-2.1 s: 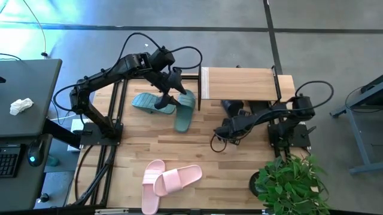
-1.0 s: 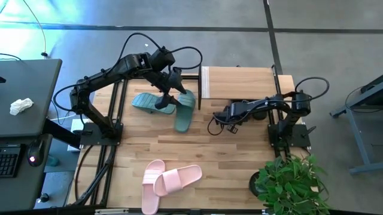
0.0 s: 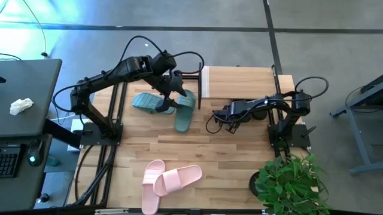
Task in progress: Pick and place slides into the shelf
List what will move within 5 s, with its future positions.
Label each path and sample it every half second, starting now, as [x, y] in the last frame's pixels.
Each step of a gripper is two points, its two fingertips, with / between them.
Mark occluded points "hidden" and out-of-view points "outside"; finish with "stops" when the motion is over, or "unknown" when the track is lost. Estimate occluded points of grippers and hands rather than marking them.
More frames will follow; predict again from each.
robot's left gripper: [186, 97]/[182, 108] [186, 96]/[182, 107] [183, 98]/[179, 109] [184, 103]/[179, 115] [184, 100]/[179, 112] [184, 100]/[179, 112] [184, 100]/[180, 112] [184, 100]/[179, 112] [184, 100]/[180, 112] [184, 103]/[179, 115] [157, 130]/[154, 142]
robot's right gripper: [236, 121]/[240, 114] [235, 123]/[239, 116] [236, 126]/[236, 124] [242, 136]/[242, 136] [241, 129]/[241, 129] [239, 125]/[239, 125] [238, 120]/[238, 120] [237, 119]/[237, 119] [238, 119]/[238, 119] [237, 118]/[237, 118] [224, 127]/[224, 127]

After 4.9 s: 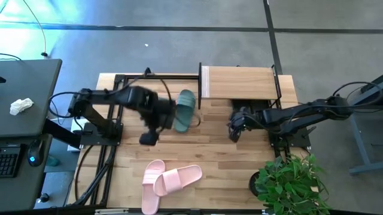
pink slide: [178, 180] [178, 180] [178, 180] [179, 180] [180, 180] [181, 180] [183, 182] [185, 192] stops
robot's left gripper: [162, 129]/[159, 140] [141, 145]/[142, 157] [117, 160]/[120, 172] [147, 175]/[149, 186] [157, 182]/[159, 191] [157, 180]/[160, 190] [160, 180]/[162, 187] [163, 181]/[163, 181] [170, 171]/[170, 171] [174, 165]/[174, 165] [167, 179]/[167, 179]
robot's right gripper: [227, 125]/[227, 125] [224, 129]/[224, 129] [224, 130]/[224, 130] [224, 131]/[224, 131] [224, 134]/[224, 134] [224, 134]/[224, 134] [224, 134]/[224, 134] [224, 133]/[224, 133] [220, 133]/[220, 133] [221, 155]/[221, 154] [219, 149]/[217, 144]

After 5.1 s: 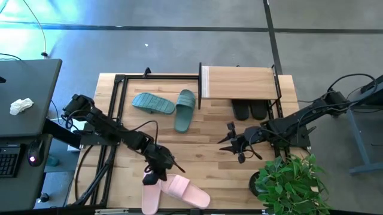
pink slide: [186, 191] [186, 191] [186, 191] [190, 191] [191, 191] [194, 191] [197, 187] [201, 168] [201, 143] [197, 126] [195, 116]
robot's left gripper: [166, 182]/[166, 182] [170, 178]/[169, 183] [172, 183]/[172, 190] [177, 186]/[176, 193] [178, 186]/[177, 192] [181, 185]/[181, 185] [184, 183]/[184, 183] [190, 168]/[190, 168] [190, 135]/[190, 135] [184, 125]/[184, 125] [184, 109]/[184, 109]
robot's right gripper: [219, 149]/[217, 144] [220, 147]/[218, 142] [220, 147]/[219, 142] [221, 147]/[219, 142] [221, 147]/[219, 142] [221, 147]/[219, 142] [220, 146]/[219, 141] [218, 137]/[217, 132] [223, 127]/[223, 122] [229, 131]/[229, 127] [223, 130]/[223, 127]

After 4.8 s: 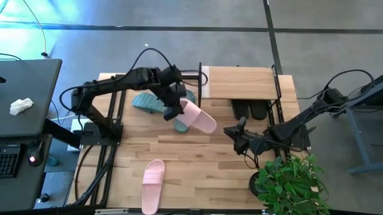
pink slide: [194, 116] [195, 115] [196, 114] [197, 113] [197, 114] [198, 115] [203, 121] [212, 125] [219, 119] [221, 110] [224, 103]
robot's left gripper: [184, 114]/[184, 114] [184, 109]/[184, 109] [186, 109]/[186, 109] [186, 109]/[186, 109] [187, 105]/[187, 106] [190, 98]/[188, 107] [195, 90]/[193, 99] [196, 91]/[194, 100] [197, 100]/[195, 109] [199, 125]/[193, 135] [198, 137]/[191, 147]
robot's right gripper: [224, 131]/[224, 129] [221, 129]/[220, 127] [217, 127]/[215, 126] [215, 125]/[214, 125] [216, 123]/[215, 123] [216, 123]/[216, 123] [218, 134]/[218, 134] [227, 138]/[227, 138] [231, 133]/[231, 132] [230, 123]/[230, 123] [228, 114]/[228, 114]

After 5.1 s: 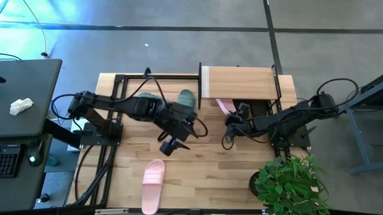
robot's left gripper: [198, 138]/[191, 149] [198, 140]/[191, 150] [198, 140]/[191, 150] [195, 141]/[189, 151] [193, 143]/[187, 153] stops
robot's right gripper: [228, 113]/[229, 113] [228, 115]/[228, 114] [224, 118]/[225, 115] [222, 121]/[224, 114] [223, 124]/[224, 117] [226, 122]/[226, 117] [225, 122]/[225, 119] [223, 119]/[224, 117] [224, 118]/[224, 117] [226, 118]/[226, 118] [228, 118]/[228, 118]

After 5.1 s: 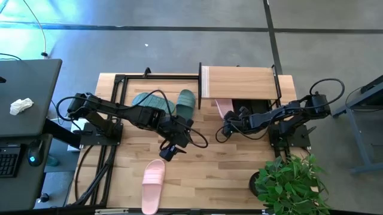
pink slide: [153, 187] [153, 187] [153, 187] [153, 187] [153, 187] [152, 185] [154, 184] [166, 164] [178, 147] [190, 138] [199, 133]
robot's left gripper: [193, 143]/[187, 153] [183, 148]/[179, 158] [159, 161]/[155, 171] [153, 173]/[149, 184] [147, 177]/[145, 188] [148, 170]/[148, 179] [153, 171]/[153, 171] [167, 151]/[167, 151] [177, 123]/[177, 123] [191, 120]/[191, 120] [200, 122]/[200, 122]
robot's right gripper: [228, 118]/[228, 118] [226, 119]/[228, 117] [224, 119]/[228, 114] [223, 122]/[226, 116] [216, 128]/[218, 122] [212, 128]/[215, 121] [212, 129]/[214, 123] [208, 134]/[210, 126] [206, 136]/[206, 130] [207, 145]/[208, 139] [214, 133]/[216, 128]

